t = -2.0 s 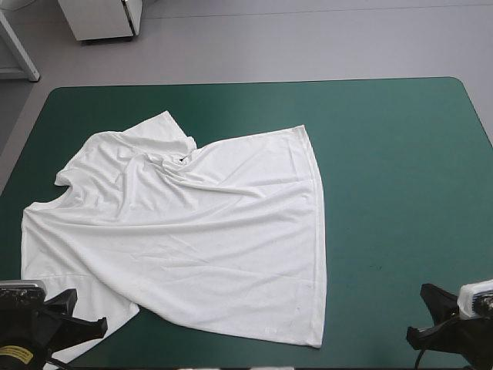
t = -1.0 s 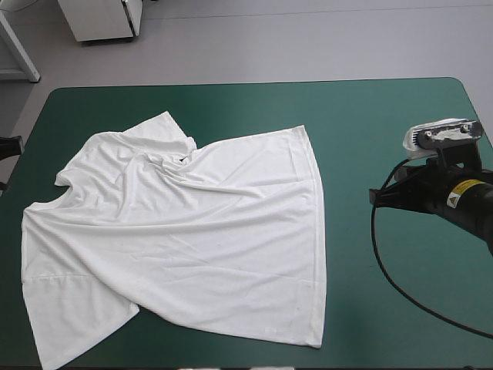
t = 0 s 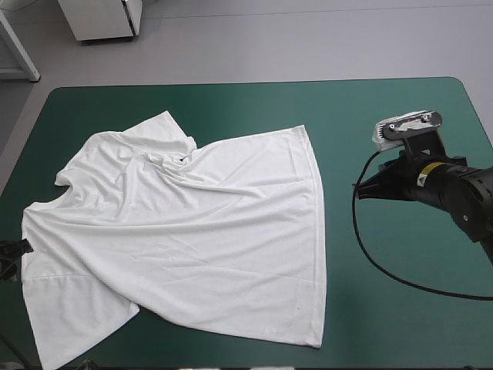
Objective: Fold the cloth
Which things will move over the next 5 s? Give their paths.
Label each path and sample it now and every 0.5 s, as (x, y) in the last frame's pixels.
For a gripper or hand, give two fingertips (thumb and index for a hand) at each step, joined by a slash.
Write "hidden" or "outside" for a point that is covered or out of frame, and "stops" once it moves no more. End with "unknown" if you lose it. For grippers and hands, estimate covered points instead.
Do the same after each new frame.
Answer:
white T-shirt: (181, 234) (181, 234) (181, 234) (181, 233) (182, 231) (187, 212) (182, 196) (175, 191) stops
left gripper: (14, 260)/(17, 277) (22, 264)/(30, 279) (27, 271)/(35, 278) (32, 266)/(37, 270) (36, 253)/(40, 257) (57, 182)/(61, 185) (59, 145)/(63, 148) (62, 132)/(66, 136) (64, 128)/(71, 136) (56, 79)/(66, 90) (56, 41)/(67, 57)
right gripper: (381, 175)/(364, 193) (381, 173)/(363, 192) (381, 168)/(363, 187) (384, 160)/(365, 180) (387, 153)/(368, 173) (387, 153)/(368, 173) (386, 153)/(367, 172) (383, 153)/(364, 172) stops

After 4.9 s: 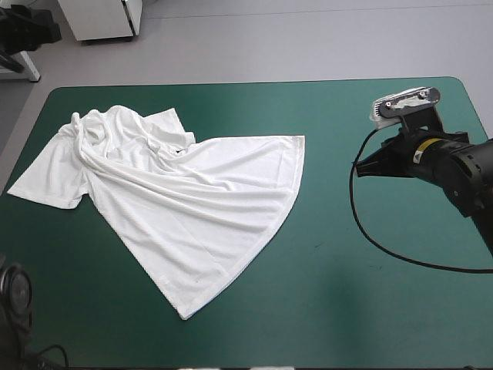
left gripper: (48, 20)/(59, 37) (119, 192)/(129, 208) (209, 270)/(201, 297) (197, 297)/(187, 316) (194, 305)/(186, 319) (192, 310)/(187, 319) (191, 314)/(188, 318) stops
right gripper: (381, 153)/(362, 172) (387, 153)/(368, 173) (388, 157)/(369, 177) (388, 159)/(369, 179) (388, 159)/(369, 179) (388, 160)/(368, 180) (385, 159)/(366, 178) (349, 140)/(339, 152) (313, 127)/(316, 139) (301, 142)/(300, 155) (290, 153)/(288, 163)

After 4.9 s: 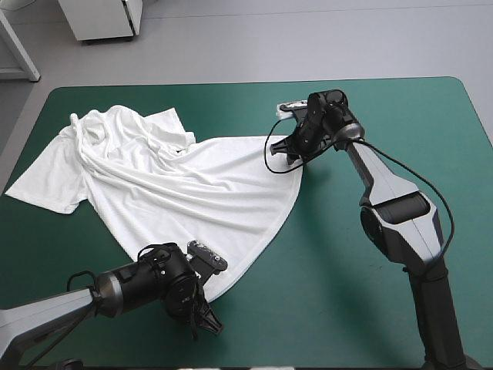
white T-shirt: (169, 194) (168, 194) (163, 179) (193, 142) (263, 111) (278, 141) (240, 133) (229, 76) (239, 75) (242, 107) (245, 143)
left gripper: (191, 314)/(188, 318) (191, 311)/(188, 315) (186, 244)/(183, 248) (150, 120)/(153, 126) (68, 4)/(73, 9) outside outside outside (134, 43)/(138, 46) (141, 87)/(145, 90) (140, 172)/(144, 175)
right gripper: (293, 150)/(290, 163) (284, 158)/(283, 162) (290, 128)/(287, 131) (329, 78)/(326, 82) (424, 15)/(419, 21) outside outside outside (345, 56)/(342, 59) (341, 85)/(338, 88) (349, 166)/(346, 169)

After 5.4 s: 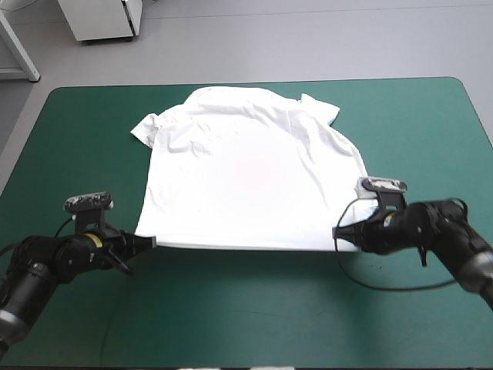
white T-shirt: (250, 175) (245, 210) (246, 229) (246, 237) stops
left gripper: (134, 246)/(138, 249) (126, 305)/(130, 308) (124, 319)/(134, 325) (113, 277)/(136, 286) (101, 210)/(122, 219) (122, 191)/(136, 203) (139, 189)/(152, 198) (144, 189)/(158, 194) (144, 191)/(152, 195) (144, 192)/(148, 195) (152, 183)/(156, 185)
right gripper: (362, 245)/(359, 248) (375, 302)/(372, 305) (374, 305)/(366, 312) (388, 243)/(370, 257) (403, 176)/(390, 195) (392, 166)/(392, 192) (395, 164)/(394, 190) (392, 163)/(394, 186) (377, 163)/(387, 176) (361, 163)/(379, 167) (334, 169)/(354, 171)

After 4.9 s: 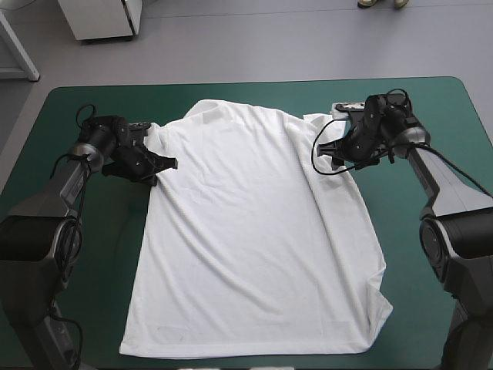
white T-shirt: (247, 234) (247, 234) (247, 234) (252, 203) (247, 144) (252, 140) (251, 115) (250, 119) (254, 151) (256, 192) (257, 216)
left gripper: (152, 183)/(156, 185) (152, 183)/(156, 186) (150, 182)/(153, 184) (134, 133)/(139, 136) (110, 67)/(115, 69) (107, 41)/(113, 44) (125, 51)/(130, 54) (142, 95)/(146, 97) (147, 181)/(151, 184) (143, 255)/(147, 258) (140, 291)/(143, 293)
right gripper: (334, 168)/(355, 170) (338, 178)/(348, 179) (341, 177)/(345, 178) (346, 111)/(351, 112) (368, 57)/(373, 59) (378, 43)/(383, 45) (368, 58)/(372, 60) (350, 97)/(354, 99) (349, 184)/(353, 185) (364, 259)/(368, 261) (373, 293)/(377, 294)
passerby's hand: outside outside outside (216, 12)/(220, 18) (81, 56)/(86, 64) (12, 122)/(8, 131) outside outside outside outside outside

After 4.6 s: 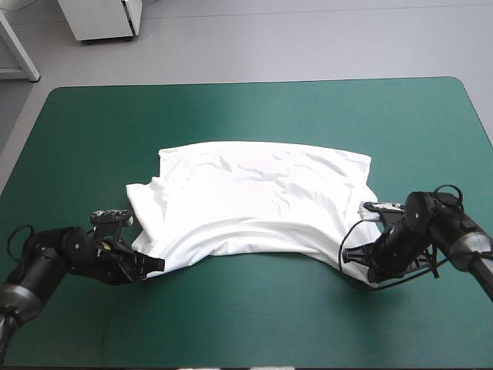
white T-shirt: (256, 207) (258, 220) (258, 220) (258, 220) (258, 220) (258, 220) (259, 220) (263, 220) stops
left gripper: (142, 277)/(146, 279) (139, 297)/(143, 299) (131, 283)/(144, 289) (112, 210)/(126, 219) (120, 209)/(134, 216) (128, 208)/(142, 214) (135, 208)/(142, 211) (173, 209)/(178, 210) (198, 212)/(202, 213) (205, 213)/(215, 216) (196, 192)/(210, 194)
right gripper: (369, 281)/(373, 282) (374, 298)/(378, 299) (361, 259)/(380, 260) (370, 193)/(387, 203) (377, 183)/(390, 200) (385, 172)/(392, 196) (388, 170)/(394, 196) (390, 170)/(396, 196) (391, 170)/(397, 196) (392, 170)/(398, 196) (397, 169)/(403, 195)

